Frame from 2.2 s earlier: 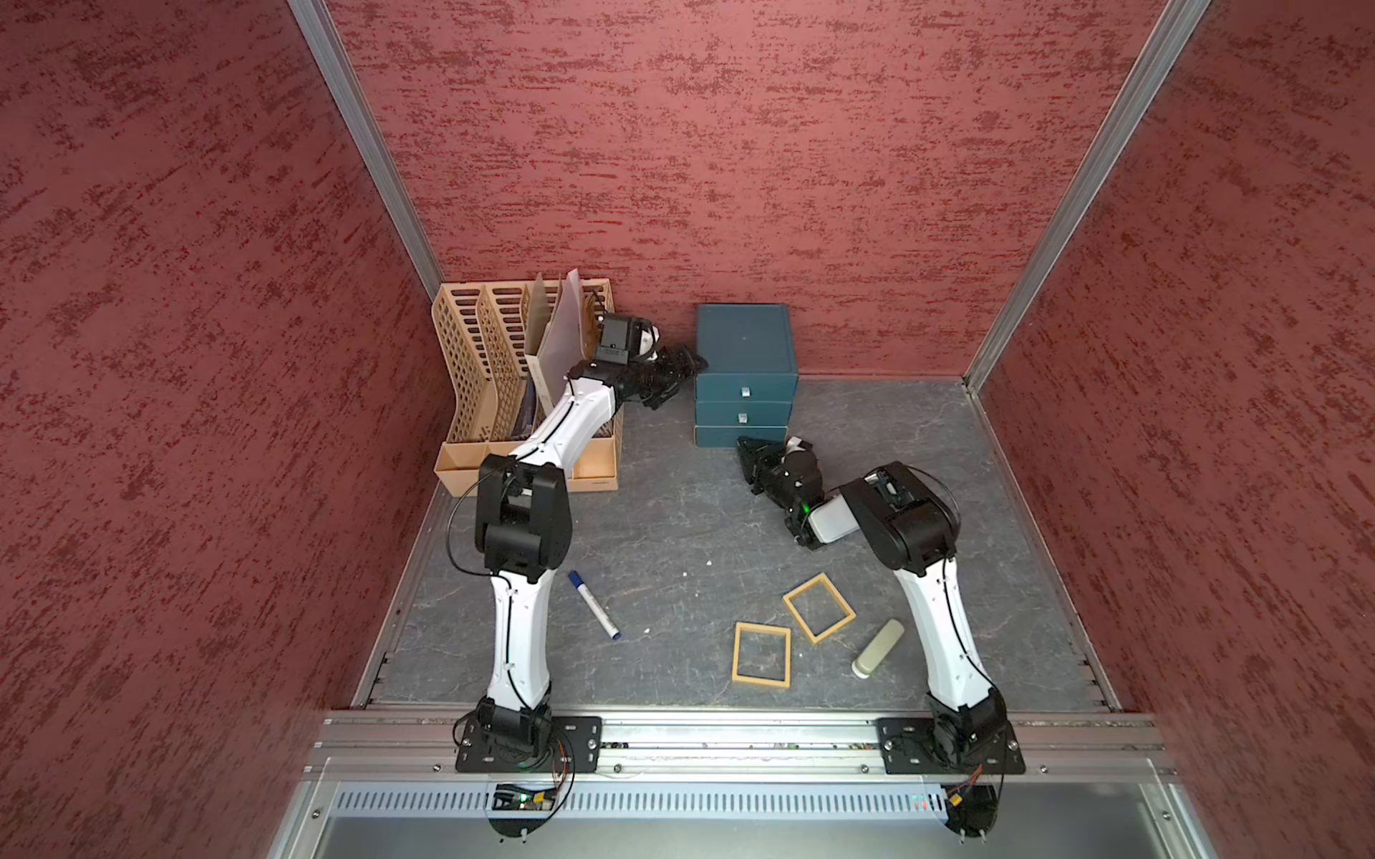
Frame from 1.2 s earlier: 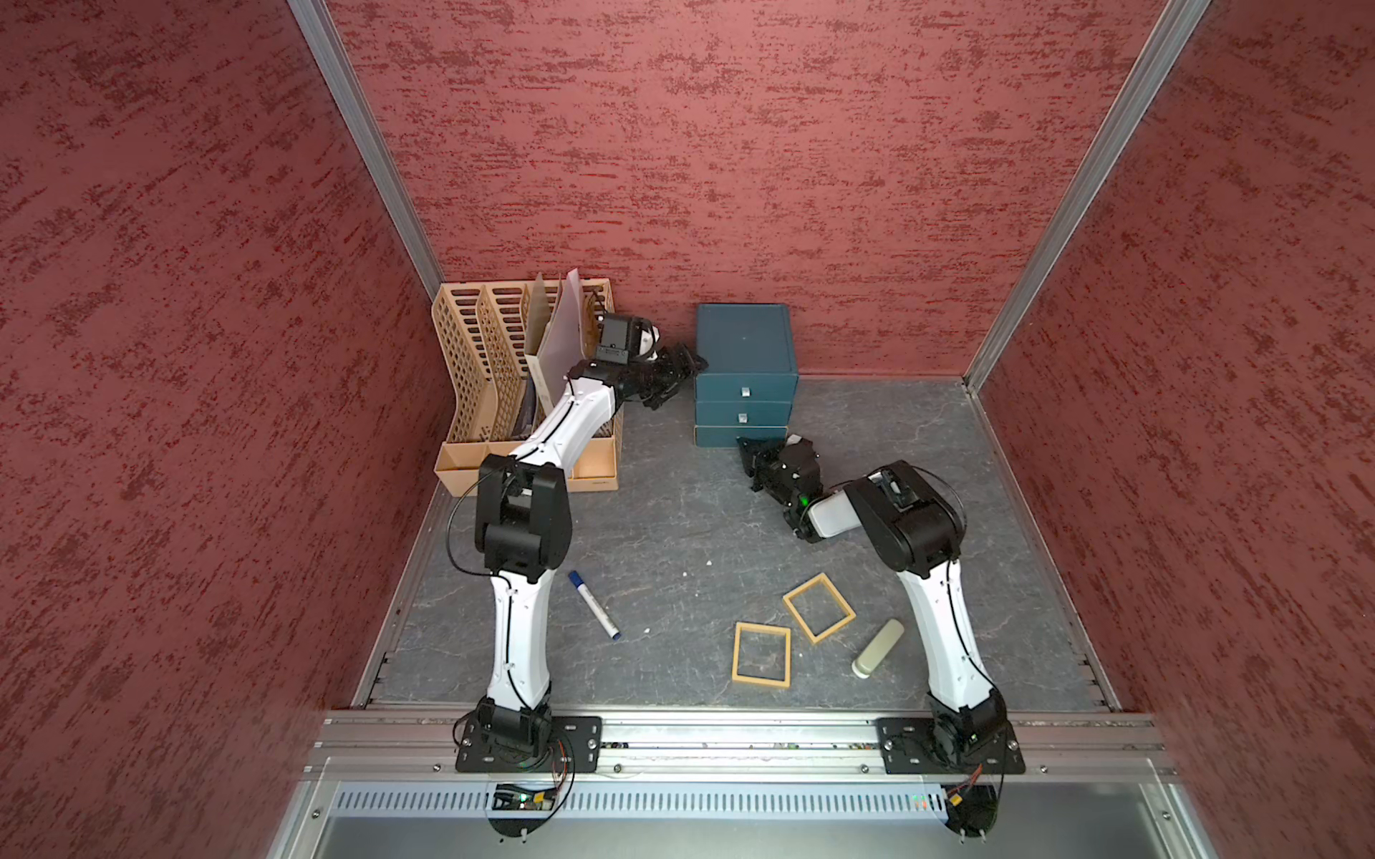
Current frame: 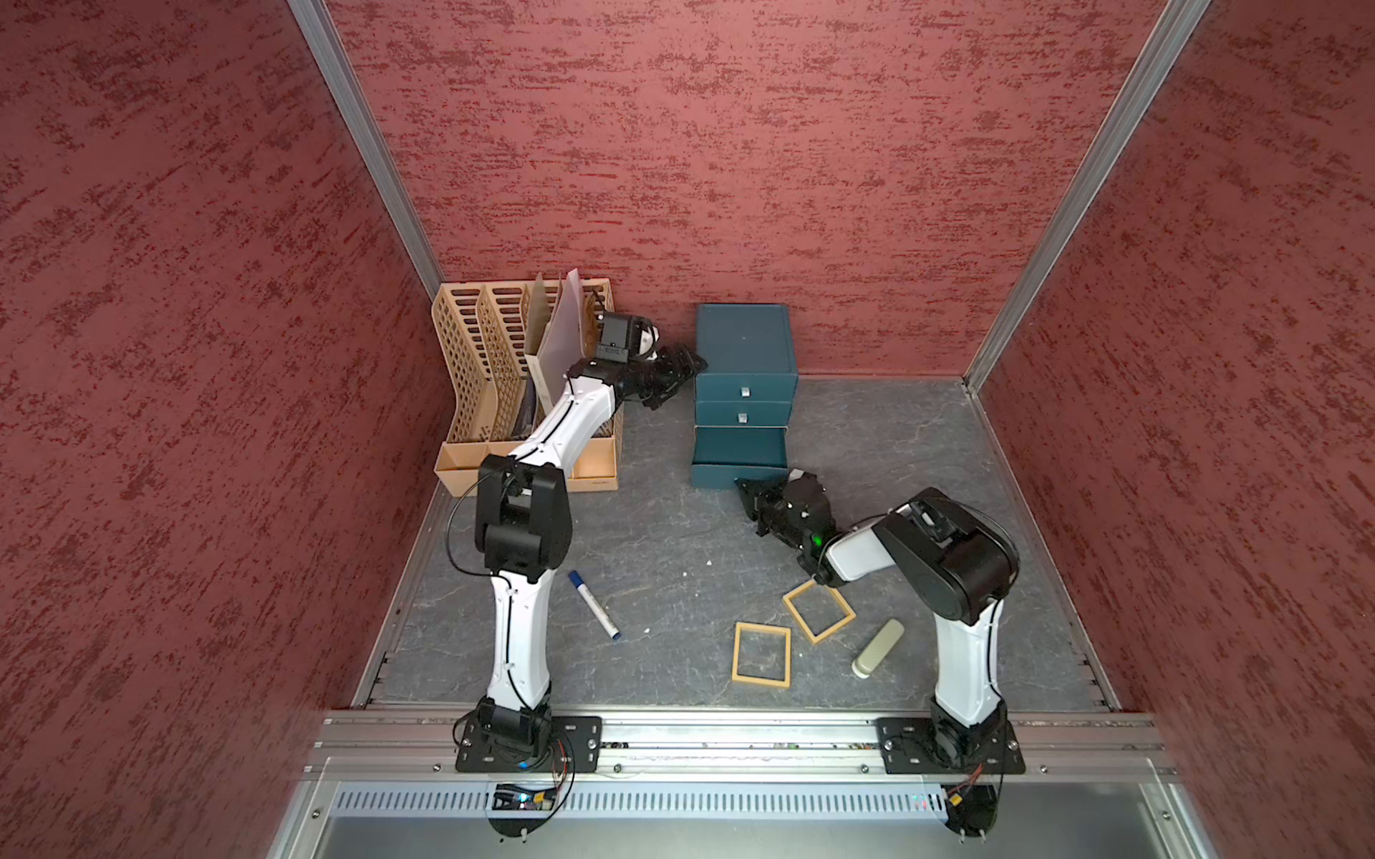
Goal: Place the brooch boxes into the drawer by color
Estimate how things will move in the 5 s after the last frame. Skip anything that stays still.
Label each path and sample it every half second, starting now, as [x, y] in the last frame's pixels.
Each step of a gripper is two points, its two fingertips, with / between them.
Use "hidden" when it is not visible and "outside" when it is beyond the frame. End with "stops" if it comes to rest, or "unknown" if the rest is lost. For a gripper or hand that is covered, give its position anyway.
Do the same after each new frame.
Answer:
robot's left gripper: [680, 389]/[706, 366] [679, 390]/[706, 367] [680, 390]/[706, 367] [679, 390]/[707, 367] [678, 391]/[707, 366] [672, 393]/[702, 367] [649, 406]/[681, 377] [663, 445]/[702, 421] [667, 463]/[707, 439] [695, 499]/[736, 480] [695, 497]/[736, 478]
robot's right gripper: [739, 481]/[739, 482] [742, 509]/[742, 510] [741, 514]/[741, 515] [741, 512]/[742, 520] [743, 500]/[747, 526] [753, 495]/[760, 527] [780, 491]/[807, 513] [796, 557]/[846, 546] [799, 582]/[849, 568] [832, 593]/[853, 592] [833, 591]/[846, 591]

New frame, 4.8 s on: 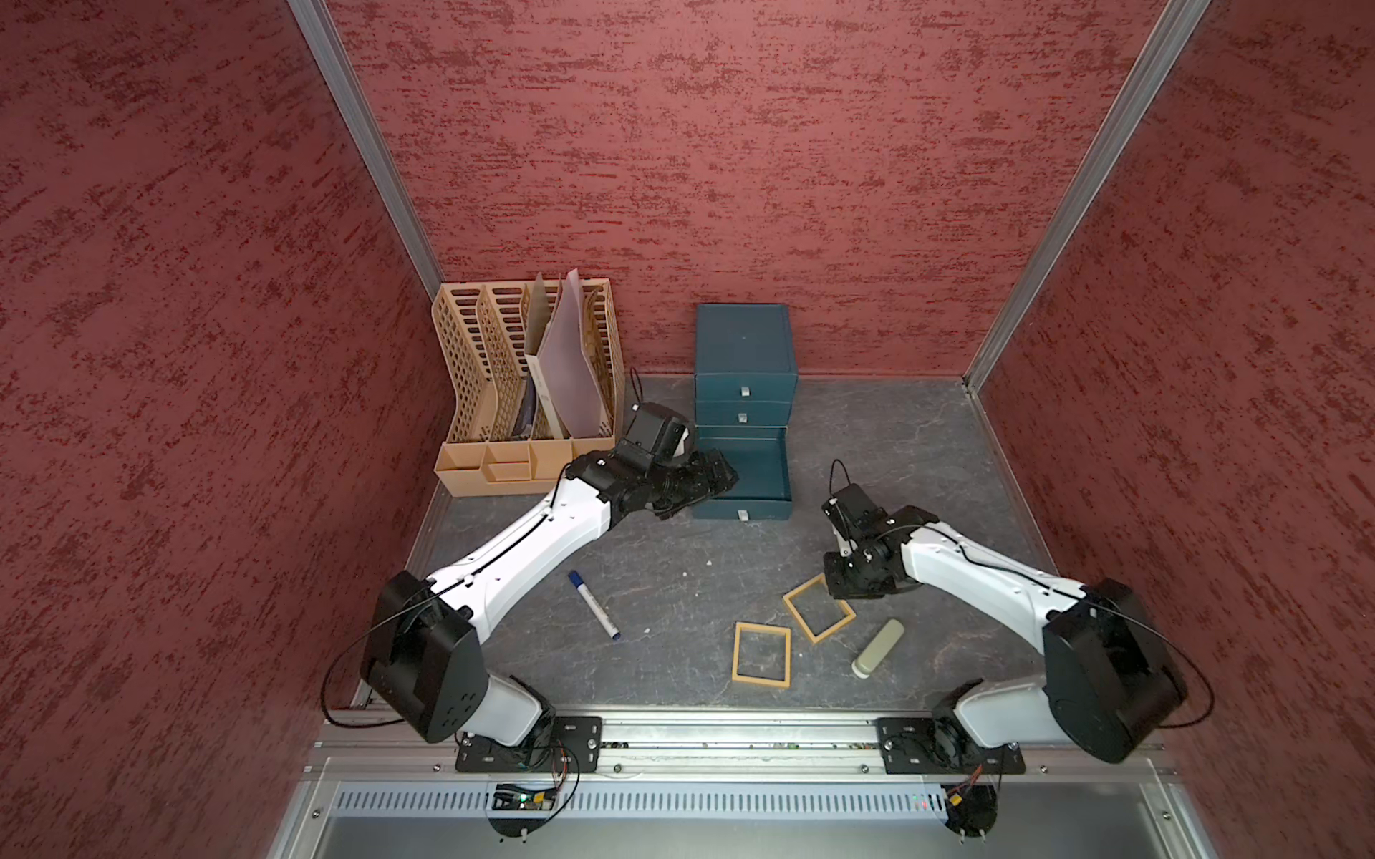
yellow square brooch box: [819, 608] [816, 601] [815, 596] [816, 588] [804, 542] [780, 495] [762, 469] [758, 468] [757, 475] stops
robot's left gripper: [695, 497]/[737, 478] [695, 497]/[736, 478] [694, 496]/[736, 478] [694, 496]/[735, 477] [666, 505]/[706, 483] [649, 518]/[688, 495] stops
robot's right gripper: [832, 591]/[849, 590] [833, 595]/[843, 595] [834, 596]/[839, 596] [837, 595]/[841, 594] [829, 540]/[832, 540] [802, 494]/[806, 494] [784, 465]/[787, 465] [781, 465]/[784, 465] [781, 474]/[785, 474] stops

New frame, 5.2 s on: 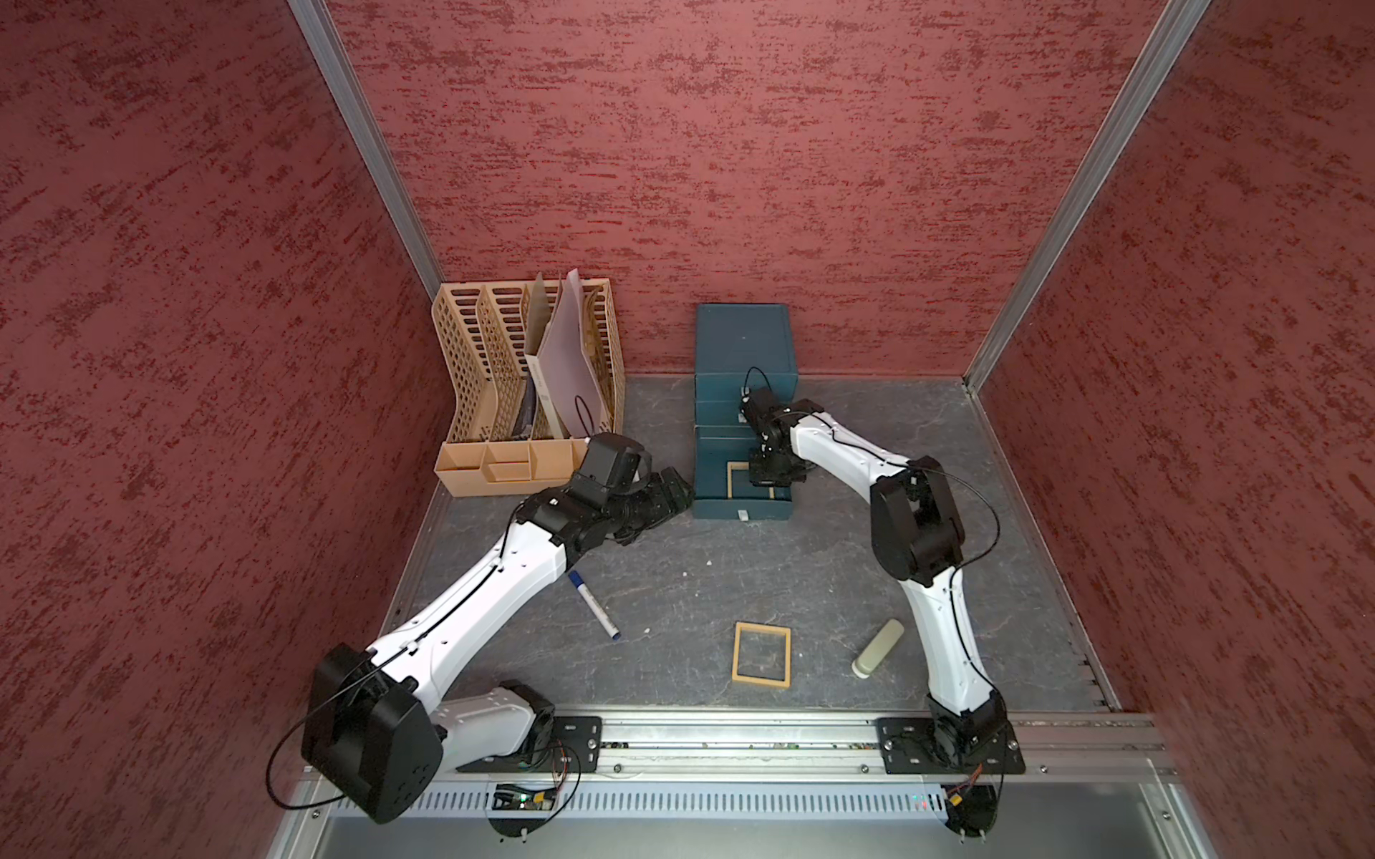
yellow square brooch box: [761, 655] [761, 655] [761, 655] [761, 655] [761, 655] [761, 655] [761, 655] [761, 655] [761, 655] [760, 637] [753, 582]
robot's left gripper: [654, 516]/[693, 493] [654, 516]/[693, 493] [658, 519]/[698, 497] [693, 560]/[735, 550] [692, 634]/[735, 638] [709, 658]/[743, 664] [725, 657]/[745, 661] [730, 655]/[743, 658] [733, 656]/[739, 657] [734, 648]/[738, 649] [726, 589]/[731, 589]
robot's right gripper: [772, 482]/[775, 482] [763, 481]/[781, 481] [767, 435]/[784, 437] [809, 475]/[825, 479] [846, 543]/[861, 547] stops

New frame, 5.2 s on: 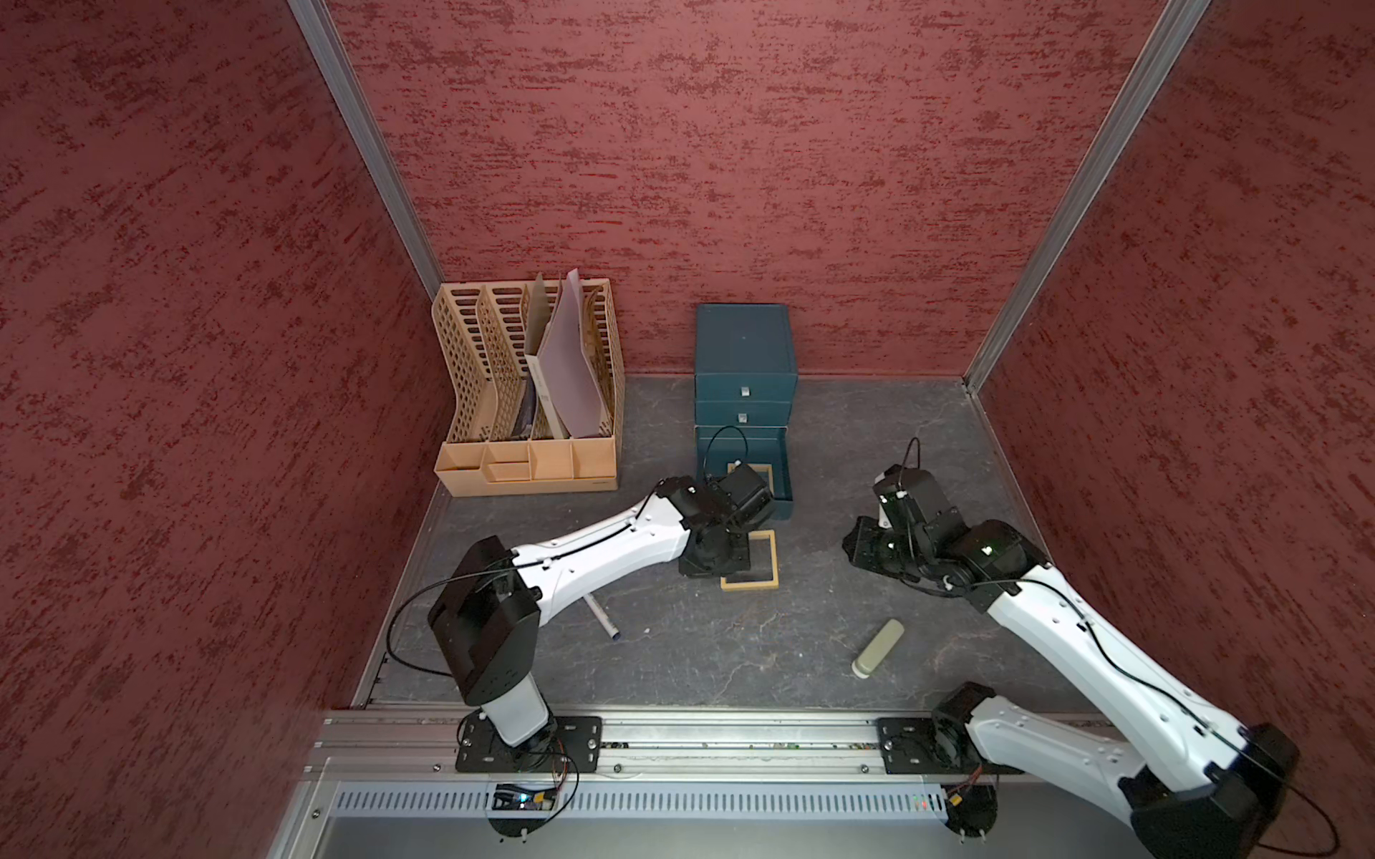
yellow square brooch box: [750, 560] [750, 522] [750, 484] [750, 454] [748, 459] [750, 461] [751, 466] stops
robot's left gripper: [722, 568]/[726, 567] [720, 518]/[725, 518] [718, 484]/[723, 483] [725, 456]/[729, 455] [725, 458]/[728, 458] [727, 467]/[730, 467] [728, 468]/[732, 468] stops

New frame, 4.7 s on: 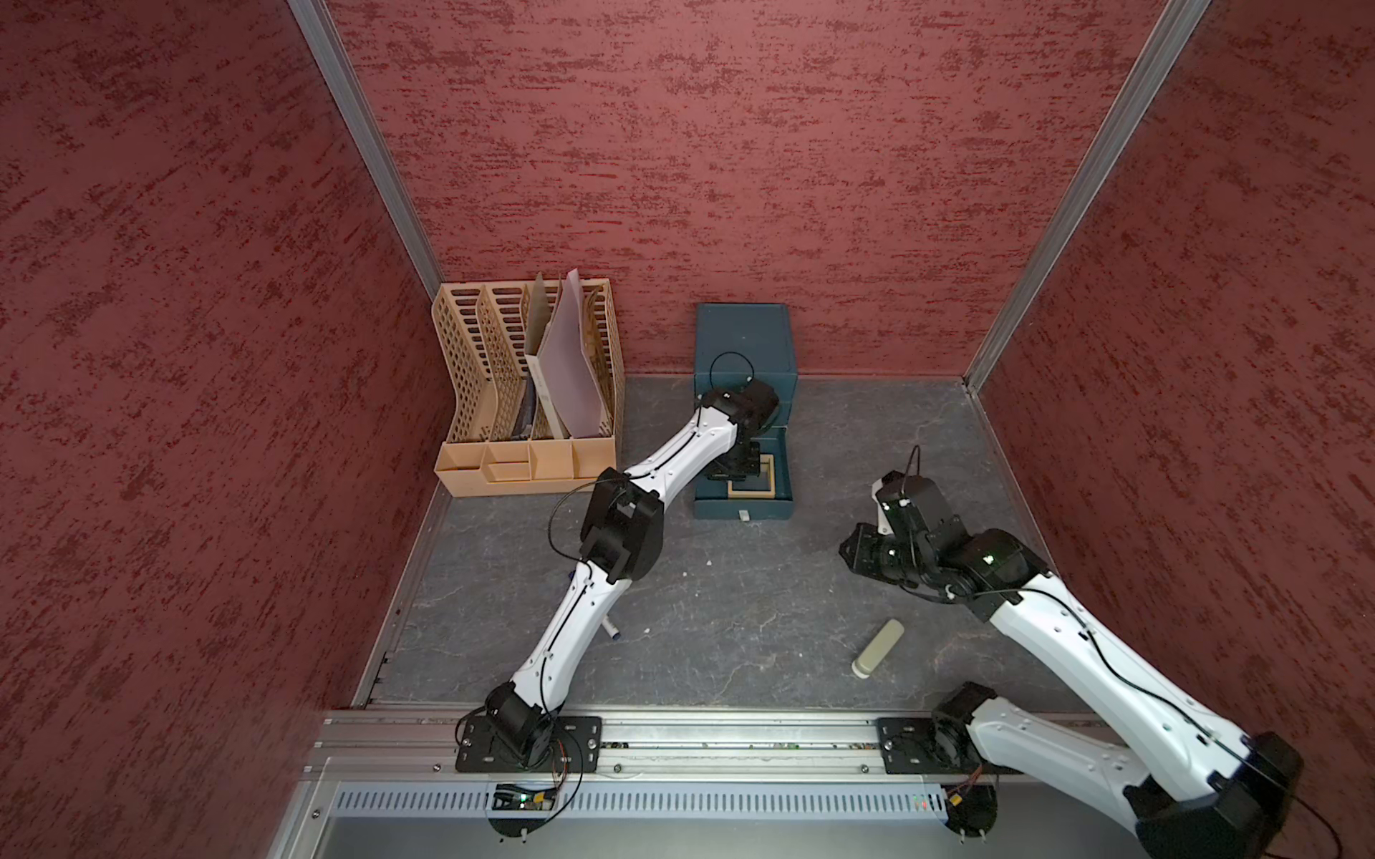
robot's left gripper: [729, 478]/[733, 478] [721, 478]/[739, 479] [723, 452]/[754, 452] [679, 389]/[727, 369] [678, 393]/[710, 371] [679, 386]/[710, 364] stops
robot's right gripper: [839, 551]/[851, 554] [838, 551]/[852, 554] [836, 549]/[851, 553] [806, 540]/[822, 546] [786, 531]/[799, 540] [783, 532]/[795, 542] [770, 535]/[775, 544] [751, 530]/[753, 538] [747, 516]/[747, 528] [745, 511]/[745, 518] [745, 508]/[744, 509]

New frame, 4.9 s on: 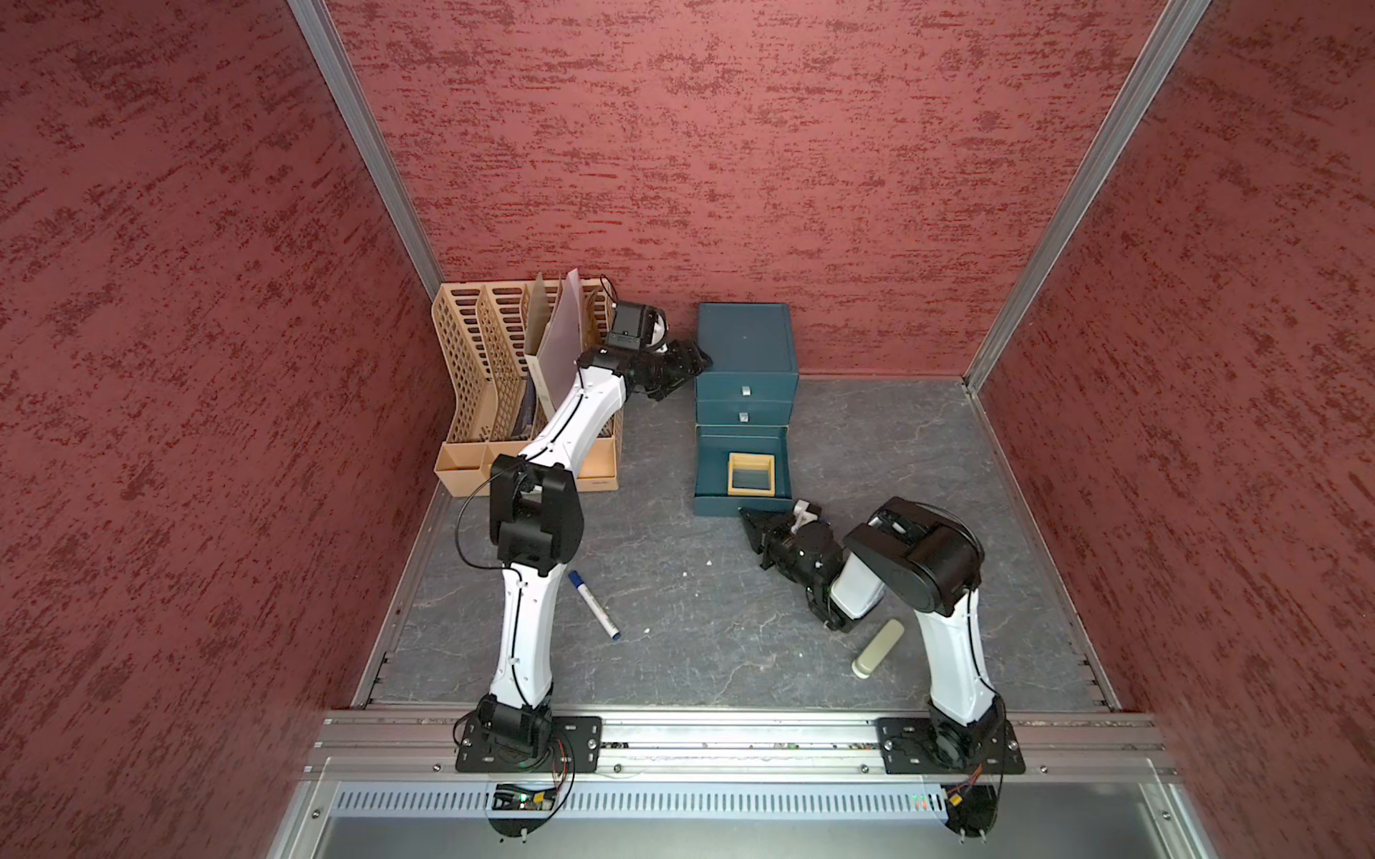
teal drawer: [743, 470] [743, 460] [742, 446] [741, 434] [741, 425] stops
yellow square brooch box: [750, 481] [750, 468] [750, 452] [750, 437] hidden hidden hidden hidden hidden hidden hidden
yellow square brooch box: [752, 472] [752, 460] [750, 443] [750, 429] [750, 419] hidden hidden hidden hidden hidden hidden
robot's left gripper: [683, 381]/[711, 363] [684, 381]/[711, 363] [684, 381]/[711, 363] [683, 381]/[710, 363] [683, 381]/[710, 363] [684, 381]/[711, 364] [684, 381]/[711, 364] [684, 381]/[711, 364] [683, 382]/[711, 363] [678, 379]/[714, 355] [645, 378]/[685, 350]
robot's right gripper: [745, 510]/[745, 511] [746, 495]/[746, 496] [744, 476]/[744, 477] [743, 461]/[743, 462] [741, 449]/[741, 450] [741, 442]/[741, 443] [740, 440]/[740, 440] [740, 438]/[740, 439] [742, 436]/[739, 454] [745, 434]/[741, 464] [769, 441]/[773, 476]

